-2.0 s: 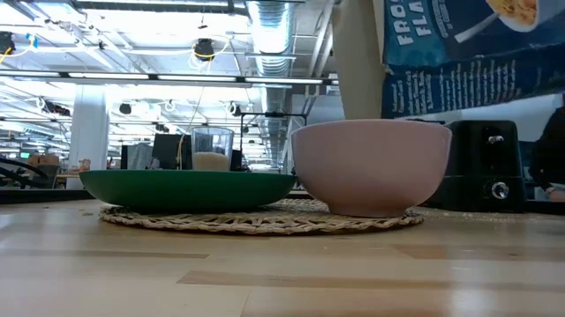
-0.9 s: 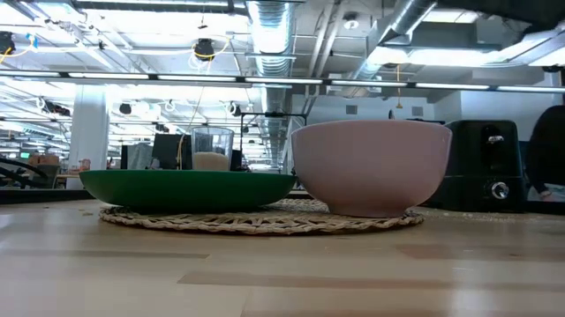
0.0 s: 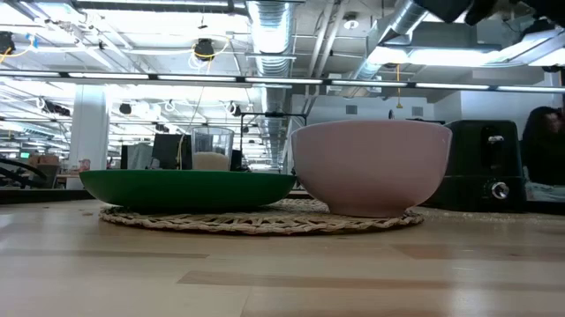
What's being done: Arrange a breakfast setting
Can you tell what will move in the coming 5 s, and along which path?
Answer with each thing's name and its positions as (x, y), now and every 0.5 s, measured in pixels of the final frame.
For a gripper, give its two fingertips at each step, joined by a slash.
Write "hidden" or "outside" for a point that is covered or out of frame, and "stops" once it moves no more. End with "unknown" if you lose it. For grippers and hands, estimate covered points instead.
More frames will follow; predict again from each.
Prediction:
blue frosted flakes cereal box: (443, 7) (407, 8) (381, 6) (355, 4) (335, 3) hidden hidden hidden hidden (199, 16) (175, 45)
robot's left gripper: outside outside outside outside outside outside outside outside outside outside (145, 26)/(159, 28)

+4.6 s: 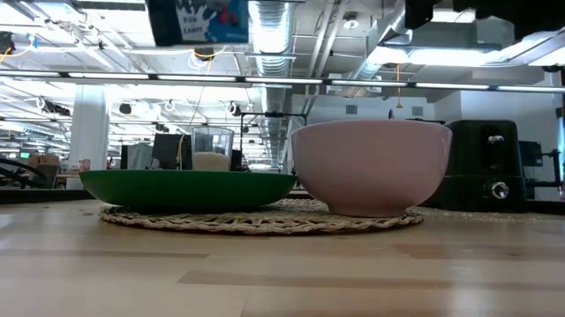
blue frosted flakes cereal box: (199, 16) (169, 52) (139, 88) (137, 100) (134, 112) (132, 122) stops
robot's left gripper: outside (138, 39)/(152, 42) (115, 89)/(131, 94) (110, 127)/(127, 131) (104, 131)/(125, 137) (101, 133)/(129, 139) (85, 131)/(113, 137) (70, 137)/(98, 137) (81, 134)/(95, 119) (159, 83)/(161, 53) (223, 59)/(215, 29)
robot's right gripper: outside outside outside outside outside outside outside outside outside outside outside/(366, 32)

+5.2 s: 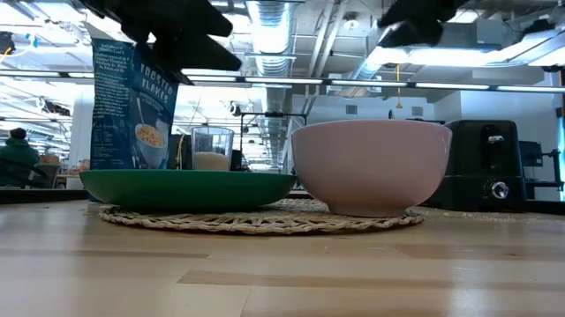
robot's left gripper: (239, 65)/(230, 35) (260, 76)/(252, 49) (256, 81)/(244, 58) stops
robot's right gripper: (379, 28)/(383, 46) (424, 63)/(441, 69) (434, 111)/(452, 109) (438, 117)/(447, 116) (434, 130)/(446, 128) (436, 139)/(446, 137) (441, 140)/(451, 138) (437, 142)/(446, 141) (440, 146)/(446, 145) (442, 139)/(446, 138) (439, 121)/(443, 121)

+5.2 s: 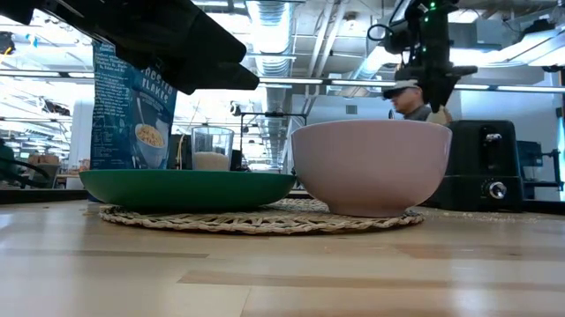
bagel half: (438, 126) (427, 110) (407, 90) (382, 76) (345, 69) (301, 89) (249, 113) (224, 139) (199, 165) hidden hidden
robot's left gripper: (256, 83)/(244, 59) (256, 83)/(244, 59) (256, 83)/(243, 59) (256, 83)/(244, 59) (252, 79)/(240, 57) (212, 68)/(199, 55) (184, 73)/(167, 54) (179, 76)/(163, 55) stops
robot's right gripper: (437, 113)/(442, 112) (429, 95)/(433, 94) (412, 74)/(416, 75) (387, 59)/(391, 60) (352, 50)/(355, 53) (309, 75)/(312, 78) (259, 93)/(261, 97) (223, 118)/(225, 123) (212, 145)/(214, 151) (212, 154)/(214, 159) (210, 154)/(217, 164)

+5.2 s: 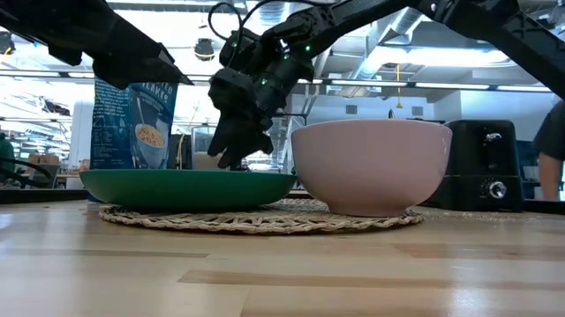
robot's left gripper: (178, 77)/(160, 56) (178, 77)/(160, 55) (178, 77)/(161, 55) (180, 76)/(165, 55) (195, 70)/(182, 55) (191, 73)/(170, 48) (188, 95)/(166, 74) (186, 94)/(159, 71) (184, 95)/(156, 70) stops
robot's right gripper: (210, 146)/(218, 160) (236, 58)/(238, 77) (297, 15)/(297, 35) outside/(377, 17) outside outside outside outside outside outside outside

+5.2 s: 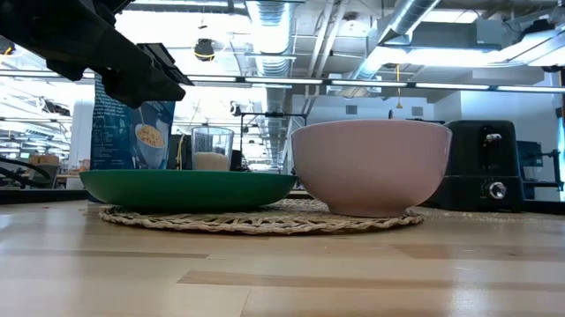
red apple: hidden hidden hidden hidden hidden hidden (413, 21) (353, 17) (334, 36) (318, 50) (309, 92)
robot's left gripper: (182, 95)/(152, 69) (182, 95)/(151, 69) (182, 95)/(152, 69) (182, 95)/(152, 69) (182, 95)/(152, 69) (177, 97)/(142, 69) (165, 83)/(121, 54) (159, 70)/(105, 35) (151, 66)/(89, 27) (151, 67)/(92, 26) (150, 78)/(97, 40)
robot's right gripper: outside outside outside outside outside outside/(513, 25) (413, 5)/(412, 39) outside/(354, 24) (329, 25)/(339, 43) (316, 44)/(328, 59) (302, 84)/(316, 92)

